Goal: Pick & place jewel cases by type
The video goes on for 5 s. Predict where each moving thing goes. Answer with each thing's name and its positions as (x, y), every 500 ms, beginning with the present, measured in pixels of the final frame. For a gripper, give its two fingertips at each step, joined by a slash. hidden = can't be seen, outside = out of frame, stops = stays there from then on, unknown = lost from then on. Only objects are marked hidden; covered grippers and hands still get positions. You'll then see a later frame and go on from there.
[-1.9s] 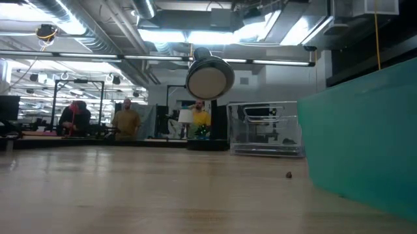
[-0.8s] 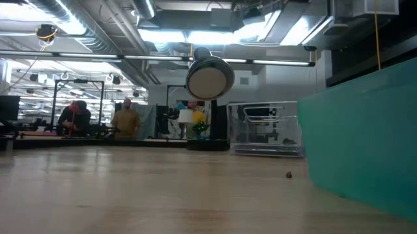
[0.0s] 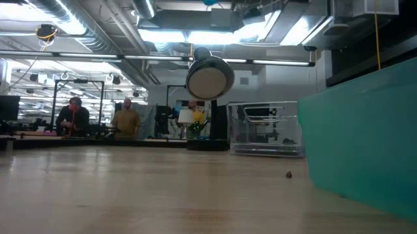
translucent teal plastic bin: (370, 138) (370, 138) (370, 138) (370, 138) (370, 138) (370, 138) (370, 138) (370, 138) (358, 134) (343, 127) (340, 125)
blue jewel case: (210, 1) (223, 1) (237, 2) hidden hidden (371, 5) (396, 25) (387, 43) (360, 68) (358, 127) (388, 185)
robot's left gripper: outside outside outside outside (115, 4)/outside (126, 9)/(127, 4) (128, 9)/(127, 5) (132, 9)/(132, 5) (137, 4)/outside outside outside

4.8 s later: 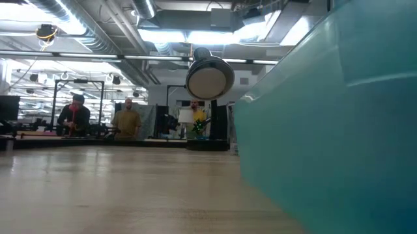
robot's left gripper: outside outside (132, 1)/outside (139, 6)/(142, 1) (138, 5)/(141, 0) (139, 5)/outside (141, 10)/(144, 5) (155, 19)/(159, 15) (182, 25)/(189, 20) (190, 19)/(197, 14) (190, 19)/(197, 14)
robot's right gripper: outside outside outside outside outside outside outside outside (386, 112)/(386, 112) (370, 151)/(370, 151) (356, 167)/(356, 167)

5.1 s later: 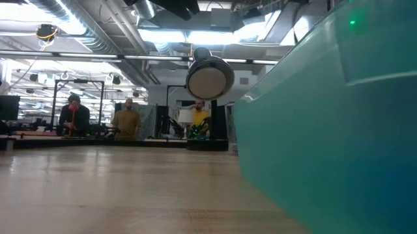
clear plastic bin: (265, 129) (248, 128) (237, 128) stops
clear jewel case: hidden hidden (241, 159) (241, 160) (241, 160) (241, 160) (241, 160) (241, 160) (241, 157) (240, 147) (240, 136)
robot's left gripper: (190, 19)/(197, 14) (188, 12)/(194, 5) (186, 8)/(193, 1) (181, 51)/(190, 46) (195, 89)/(205, 86) (191, 137)/(216, 127) (184, 163)/(214, 153) (209, 168)/(239, 152) (207, 172)/(238, 157) (214, 167)/(243, 152) (226, 128)/(251, 112)
robot's right gripper: (346, 165)/(346, 165) (275, 164)/(275, 164) (227, 114)/(227, 114) (296, 89)/(296, 89) (338, 142)/(337, 142) (337, 164)/(337, 164) (334, 171)/(334, 171) (317, 165)/(316, 165) (317, 170)/(317, 170) (312, 174)/(312, 174) (312, 174)/(312, 174)

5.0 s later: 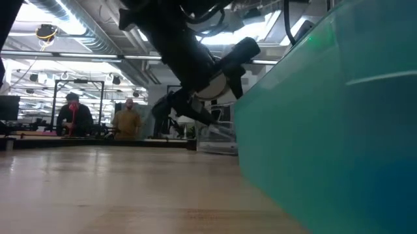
clear jewel case: (240, 136) (252, 116) (264, 95) (258, 91) (250, 88) (240, 71) (248, 19) hidden hidden hidden hidden
robot's left gripper: (226, 128)/(251, 112) (226, 125)/(253, 109) (238, 106)/(264, 89) (263, 119)/(291, 98) (265, 121)/(285, 106) (240, 93)/(242, 92) (223, 1)/outside outside outside outside outside
robot's right gripper: (312, 174)/(312, 174) (313, 174)/(313, 174) (313, 175)/(313, 175) (310, 173)/(309, 173) (313, 174)/(312, 174) (317, 150)/(317, 150) (306, 90)/(306, 90) (297, 63)/(296, 64) (291, 54)/(290, 56) (292, 53)/(291, 56) (286, 44)/(285, 45)

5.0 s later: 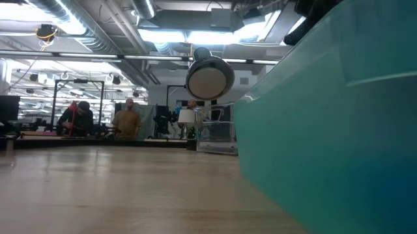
clear jewel case: hidden hidden hidden hidden hidden hidden hidden (266, 1) (271, 9) (266, 40) (258, 77)
robot's right gripper: (286, 44)/(285, 45) (275, 24)/(274, 25) (278, 19)/(272, 25) outside/(263, 5) outside outside outside outside outside (283, 44)/(283, 44) (277, 86)/(277, 86)

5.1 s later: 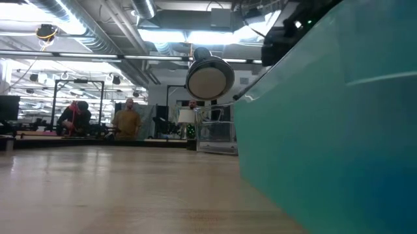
clear jewel case: (257, 84) (241, 97) (226, 115) (223, 121) (225, 128) (227, 140) stops
robot's right gripper: (275, 90)/(275, 91) (258, 100)/(258, 101) (252, 106)/(252, 107) (247, 102)/(248, 107) (244, 93)/(246, 105) (249, 76)/(250, 83) (264, 39)/(267, 42) (296, 90)/(296, 90) (301, 104)/(301, 104) (311, 137)/(312, 137) (330, 151)/(330, 151)

